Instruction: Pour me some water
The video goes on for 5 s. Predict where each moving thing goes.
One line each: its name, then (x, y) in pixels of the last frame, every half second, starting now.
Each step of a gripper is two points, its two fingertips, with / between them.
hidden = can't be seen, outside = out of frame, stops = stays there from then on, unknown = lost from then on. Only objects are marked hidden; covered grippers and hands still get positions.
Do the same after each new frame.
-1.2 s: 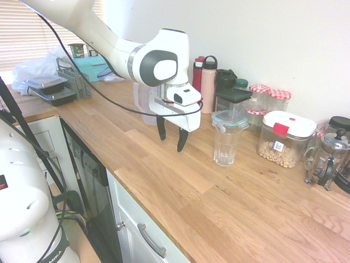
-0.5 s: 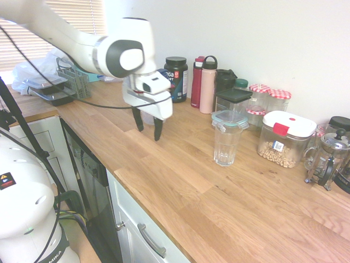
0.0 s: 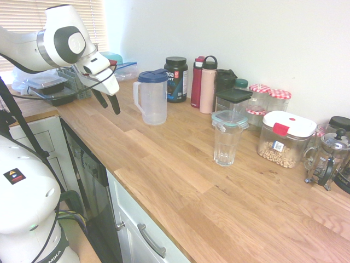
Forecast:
clear plastic pitcher with blue lid: (153, 97) (153, 97) (153, 97) (152, 97) (151, 98) (151, 99) (159, 115) (195, 146) (235, 141) (244, 135) (239, 141)
gripper: (121, 107)/(109, 102) (140, 95)/(128, 90) (145, 94)/(135, 90) (143, 94)/(138, 92) (140, 92)/(139, 91) (140, 94)/(139, 94) (146, 105)/(144, 104) (194, 134)/(191, 134) (239, 124)/(237, 124) (248, 108)/(245, 108) (237, 108)/(234, 108)

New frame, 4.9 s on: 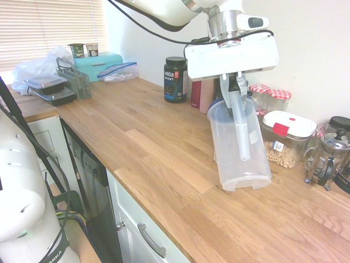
clear plastic pitcher with blue lid: (239, 142) (238, 138) (229, 125) (223, 140) (209, 136) (190, 126) (155, 104) (152, 96) (153, 96) (151, 99) (151, 99)
gripper: (237, 110)/(235, 111) (236, 108)/(234, 109) (228, 100)/(225, 100) (215, 127)/(213, 126) (208, 135)/(206, 134) (179, 120)/(177, 120) (142, 99)/(141, 98) (141, 91)/(139, 91) (141, 89)/(140, 89) (138, 93)/(138, 92) (139, 92)/(138, 92)

